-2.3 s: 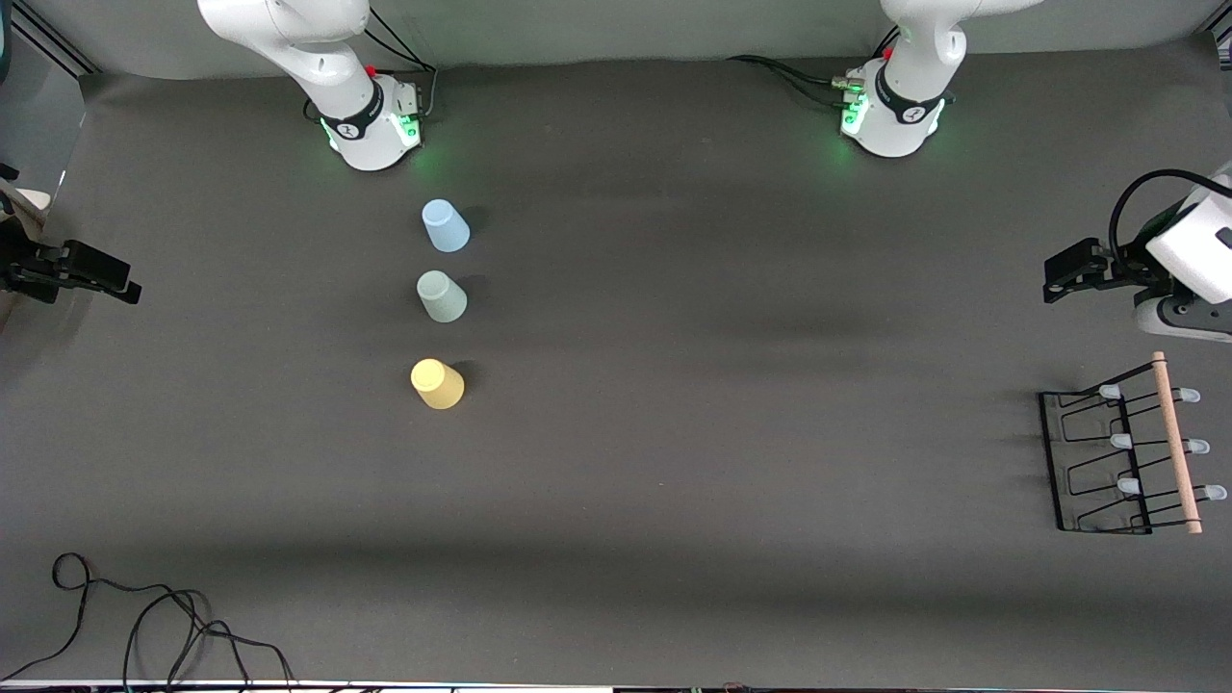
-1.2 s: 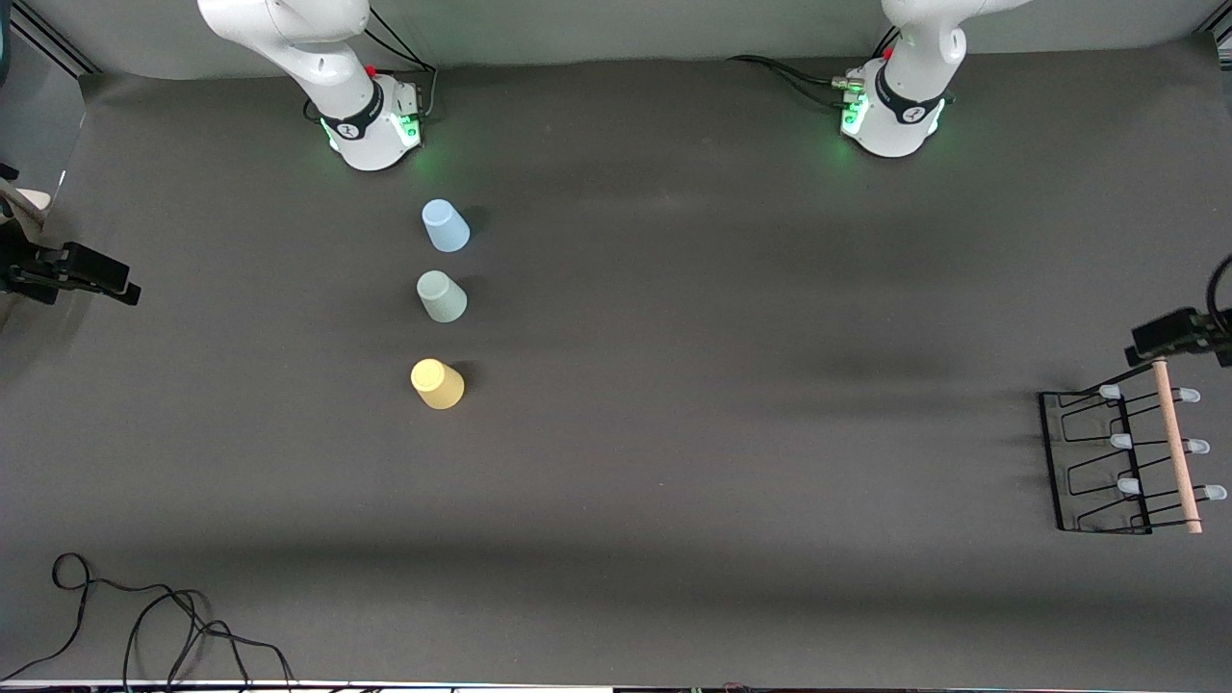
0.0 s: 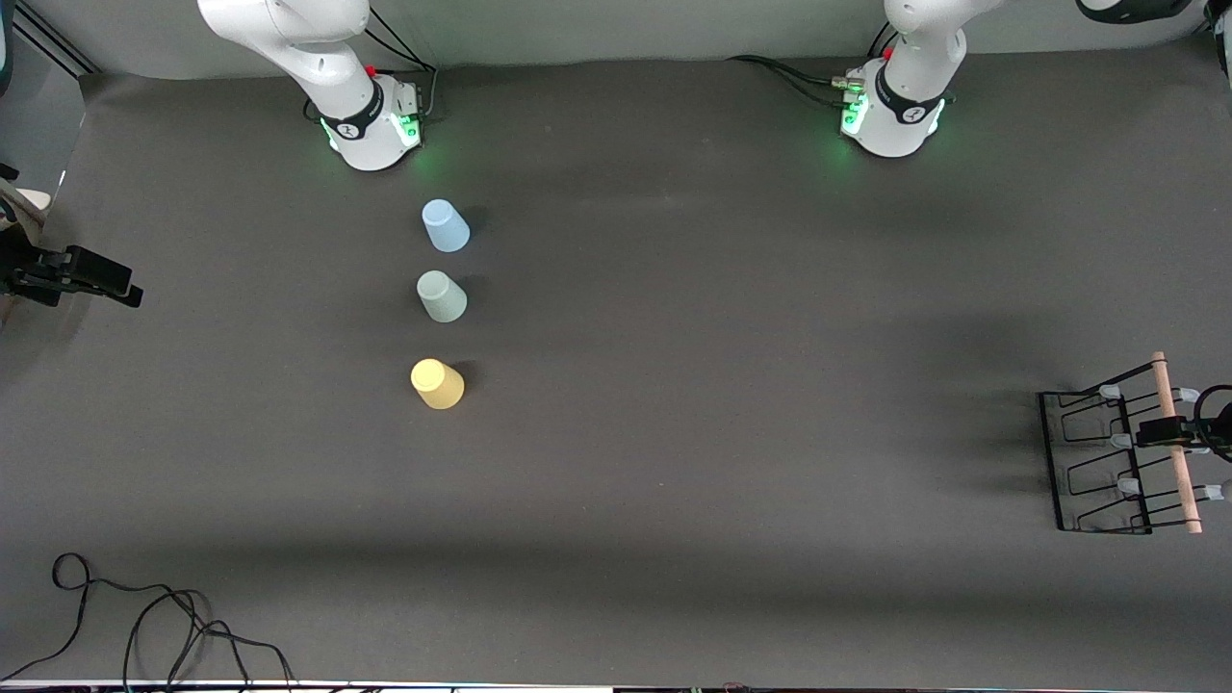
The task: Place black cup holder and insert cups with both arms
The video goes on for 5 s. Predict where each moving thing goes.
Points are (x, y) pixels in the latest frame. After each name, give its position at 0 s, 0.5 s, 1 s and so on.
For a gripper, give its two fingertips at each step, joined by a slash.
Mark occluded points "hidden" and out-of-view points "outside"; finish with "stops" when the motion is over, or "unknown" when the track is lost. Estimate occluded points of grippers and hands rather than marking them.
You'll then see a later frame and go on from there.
black wire cup holder with wooden handle: (1126, 452) (1126, 452) (1090, 437) (1043, 418) (954, 393) (807, 360) (684, 334) (672, 337) stops
robot's left gripper: (1143, 440)/(1215, 446) (1144, 437)/(1181, 442) (1159, 438)/(1171, 440) (1126, 423)/(1138, 425) (975, 367)/(987, 368) (794, 324)/(805, 324) (681, 305)/(692, 304) (662, 308)/(672, 308) (662, 316)/(677, 315) (645, 321)/(704, 317) (777, 327)/(847, 326)

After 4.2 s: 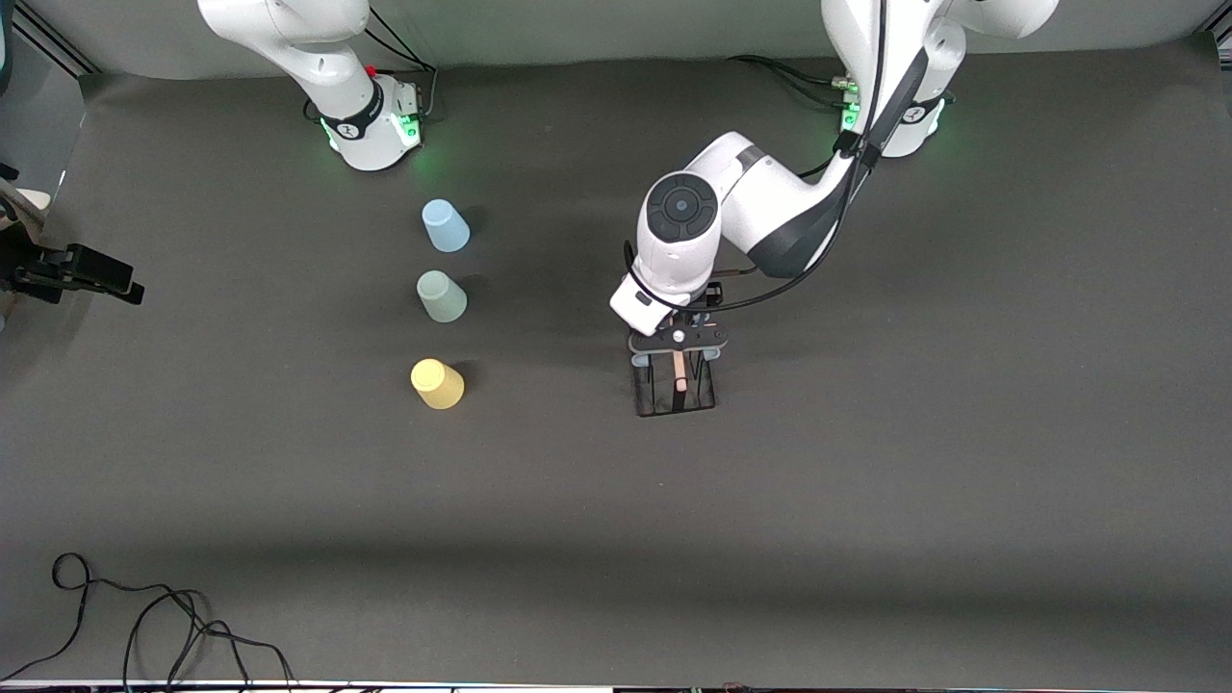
robot's left gripper: (651, 317)/(684, 315) (682, 323)/(746, 319) (895, 329)/(970, 330) (1025, 307)/(1105, 309) (1039, 308)/(1119, 310) (1055, 319)/(1137, 320) (1055, 334)/(1137, 335) (1057, 338)/(1139, 333) (1039, 339)/(1119, 335) (1042, 337)/(1122, 333) (1051, 331)/(1132, 326)
robot's right gripper: (63, 295)/(138, 297) (63, 295)/(138, 297) (63, 295)/(138, 296) (64, 294)/(138, 296) (97, 288)/(170, 286) (221, 295)/(287, 298) (333, 302)/(389, 306) (356, 291)/(408, 294) (374, 294)/(423, 298) (392, 296)/(439, 302) (404, 293)/(448, 305)

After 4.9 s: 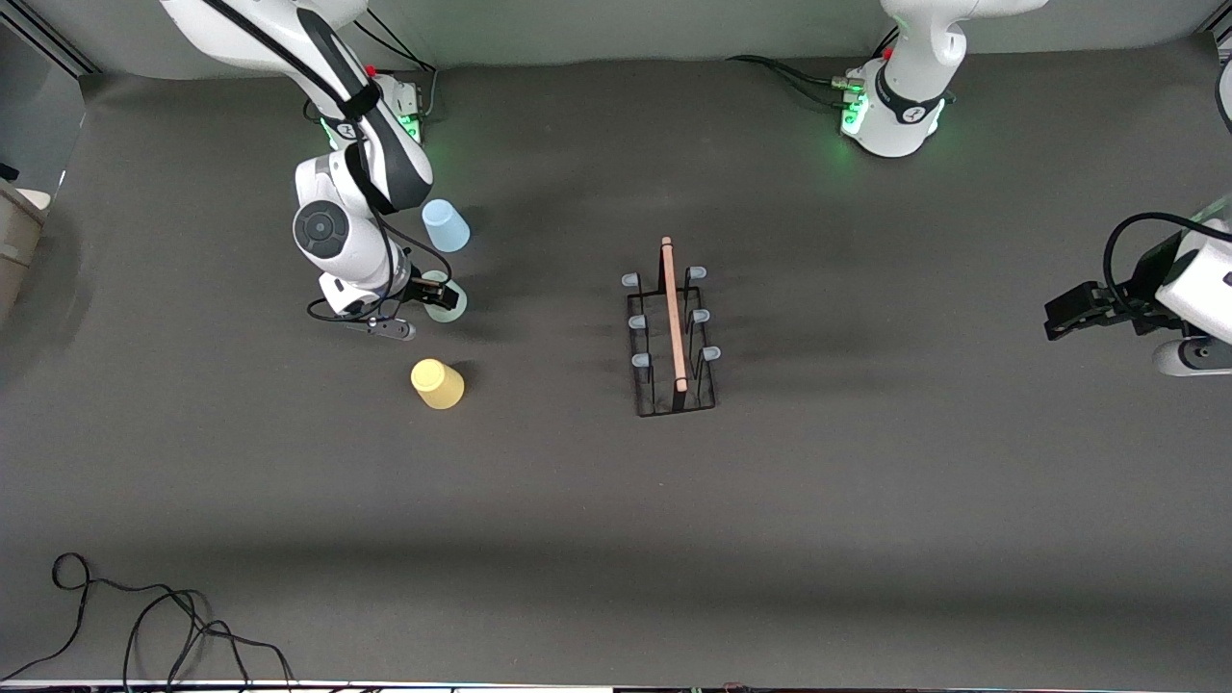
pale green cup: (441, 296) (442, 296) (442, 295) (441, 293) (434, 280) (527, 273) (584, 270) (607, 276) (621, 284) (635, 291) (635, 291)
robot's right gripper: (402, 295)/(447, 305) (411, 290)/(453, 305) (421, 291)/(450, 302) (417, 286)/(448, 296) (396, 273)/(429, 287) (504, 262)/(539, 280) (574, 253)/(609, 272) (590, 263)/(624, 281) (608, 264)/(641, 282) (599, 268)/(643, 293) (545, 268)/(599, 292)

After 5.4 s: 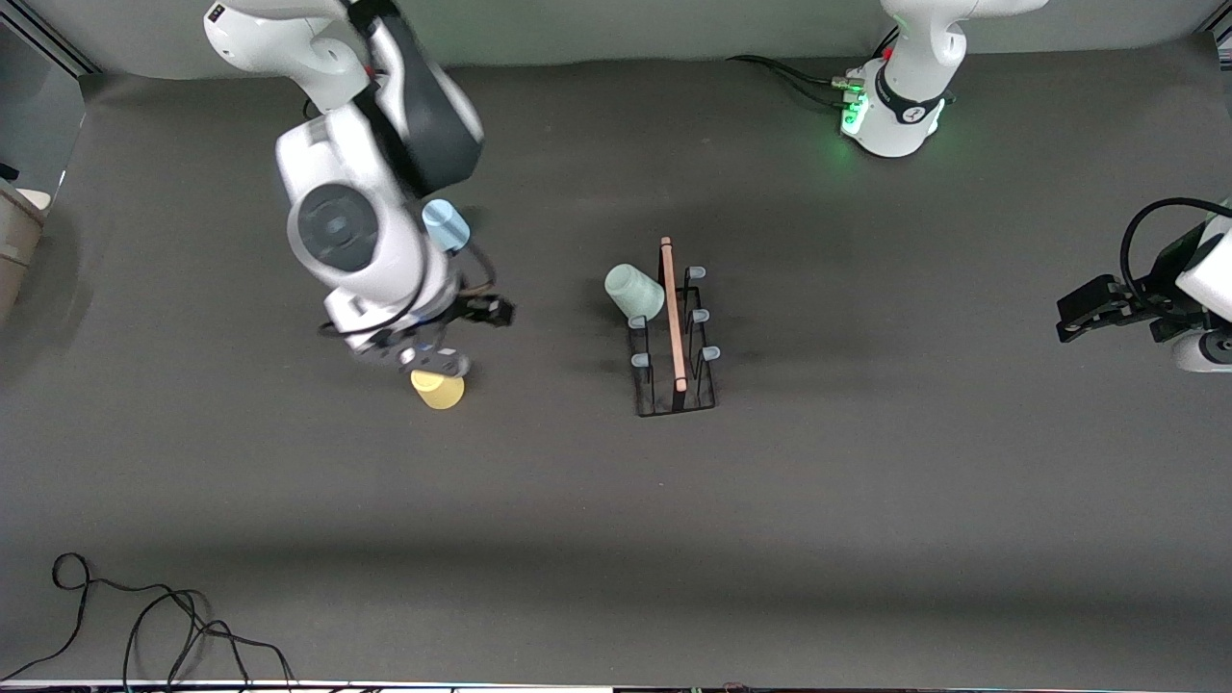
yellow cup: (437, 383) (437, 383) (437, 383) (437, 383) (437, 383) (433, 372) (429, 360) (477, 361) (554, 370) (612, 374) (623, 371)
robot's right gripper: (432, 310)/(493, 321) (377, 359)/(434, 365) (375, 375)/(428, 380) (388, 376)/(438, 383) (392, 376)/(442, 383) (411, 376)/(444, 380) (396, 355)/(430, 358) (427, 344)/(464, 354) (537, 357)/(573, 375) (596, 352)/(631, 369) (610, 345)/(645, 362)

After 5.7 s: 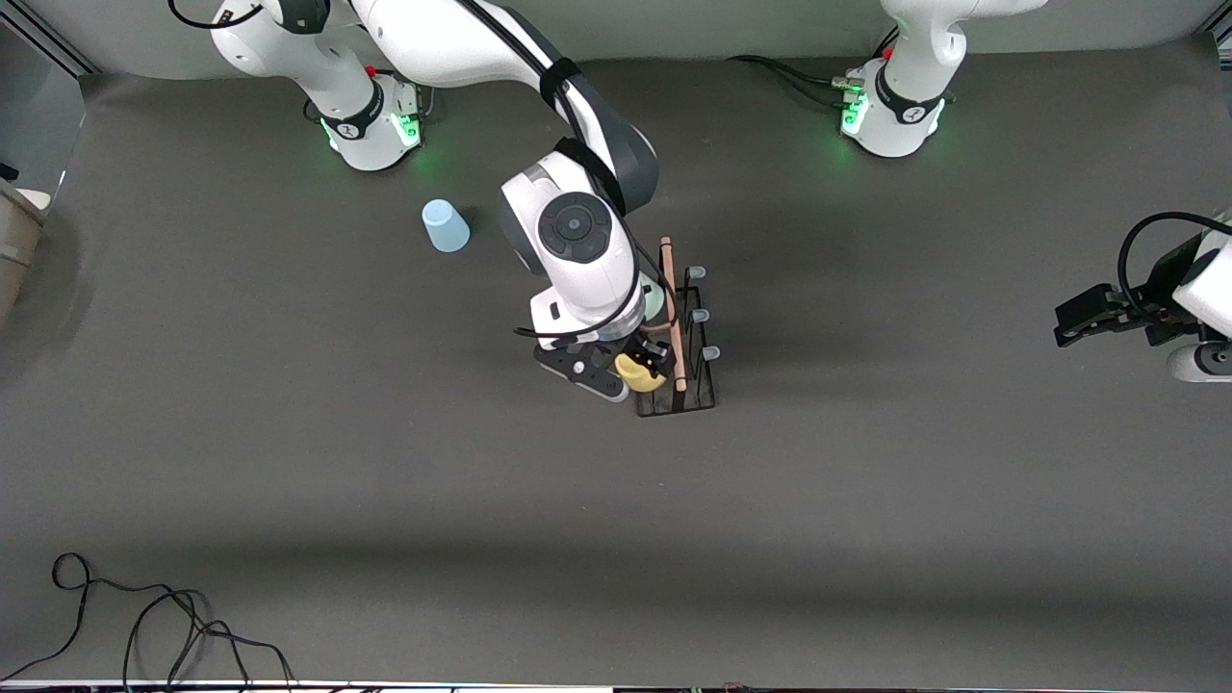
robot's right gripper: (607, 351)/(652, 373) (542, 348)/(600, 370) (332, 321)/(403, 329) (137, 302)/(216, 301) (126, 308)/(205, 308) (125, 309)/(204, 310) (117, 320)/(191, 321) (95, 311)/(168, 308) (90, 291)/(163, 287) (110, 290)/(181, 286) (99, 292)/(175, 287)

